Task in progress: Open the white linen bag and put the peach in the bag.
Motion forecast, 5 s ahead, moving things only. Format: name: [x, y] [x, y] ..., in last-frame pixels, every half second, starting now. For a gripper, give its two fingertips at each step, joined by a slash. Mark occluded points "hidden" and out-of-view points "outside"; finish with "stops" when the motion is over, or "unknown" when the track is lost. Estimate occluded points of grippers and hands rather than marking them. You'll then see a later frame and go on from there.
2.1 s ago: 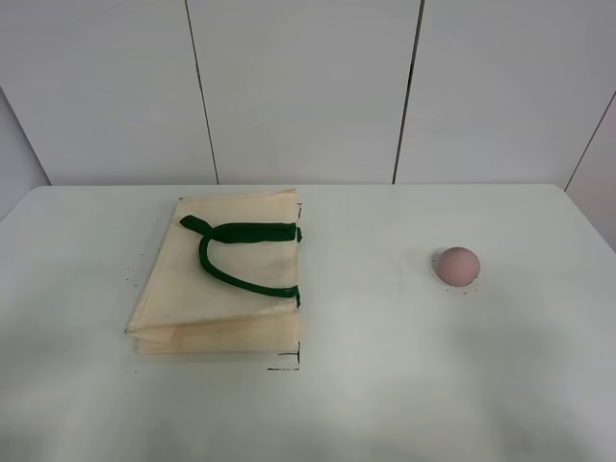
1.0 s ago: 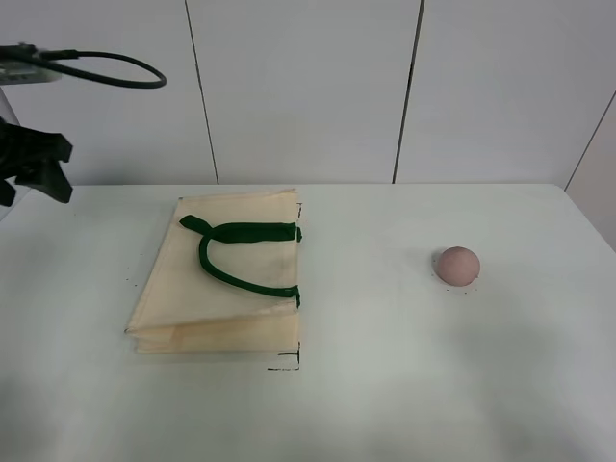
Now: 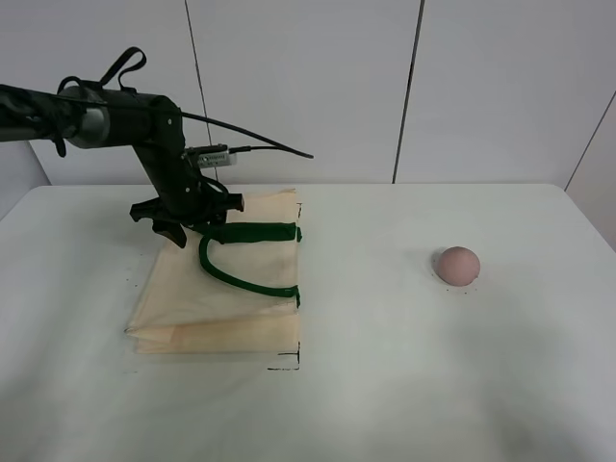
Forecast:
white linen bag with green handles: [223, 274] [223, 274] [222, 274] [222, 270] [223, 260] [233, 249] [238, 245] stops
pink peach: [458, 267] [458, 267] [458, 267] [458, 267] [458, 267] [458, 267] [458, 267] [458, 267] [458, 267] [458, 267] [442, 217]
left gripper: [182, 247]/[220, 242] [181, 258]/[219, 257] [204, 261]/[214, 259] [201, 221]/[208, 220] [198, 132]/[205, 131] [193, 74]/[199, 74] [189, 66]/[196, 66] stops
right gripper: outside outside outside outside outside outside [609, 323]/[614, 323] [498, 250]/[571, 246] [442, 259]/[500, 252] [439, 276]/[481, 268] [436, 224]/[455, 214]

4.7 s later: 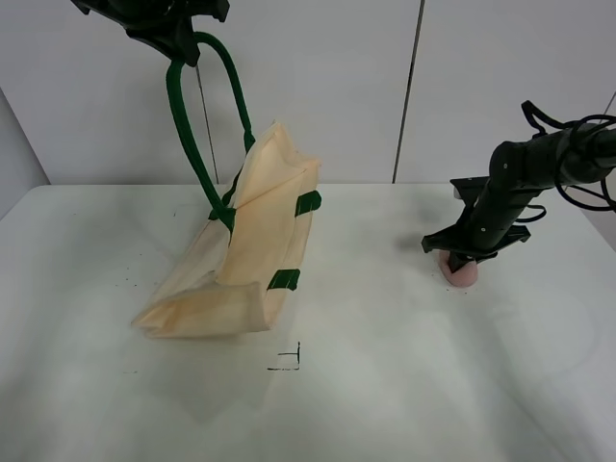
pink peach: [458, 267] [433, 189] [339, 167] [267, 196] [244, 228] [226, 255] stops
left gripper: [189, 65]/[195, 65] [187, 62]/[193, 62] [183, 55]/[190, 55] stops
right gripper: [451, 271]/[473, 263] [428, 197]/[445, 187] [334, 176]/[347, 165] [259, 204]/[271, 193] [277, 218]/[305, 205] [324, 215]/[379, 201] [421, 204]/[479, 199] [474, 207]/[541, 204] [537, 283]/[582, 281] [613, 397]/[614, 397] outside

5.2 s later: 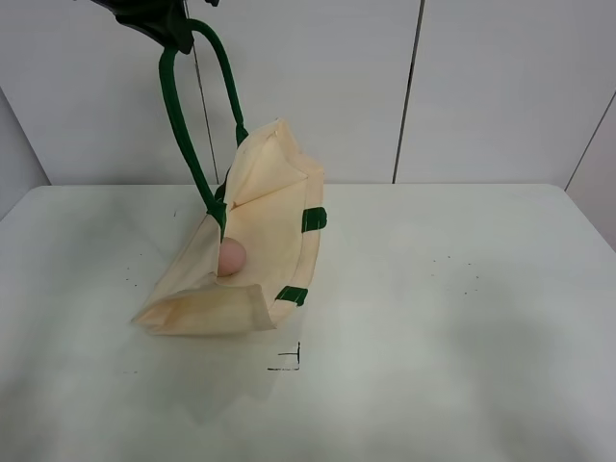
white linen bag with green handles: [242, 242] [248, 254] [248, 273] stops
left gripper: [183, 53]/[190, 53] [193, 77]/[200, 77] [230, 203]/[238, 204] [209, 213]/[249, 220] [137, 208]/[179, 209] [89, 207]/[136, 205] [13, 228]/[76, 226] [0, 284]/[16, 281] outside outside outside

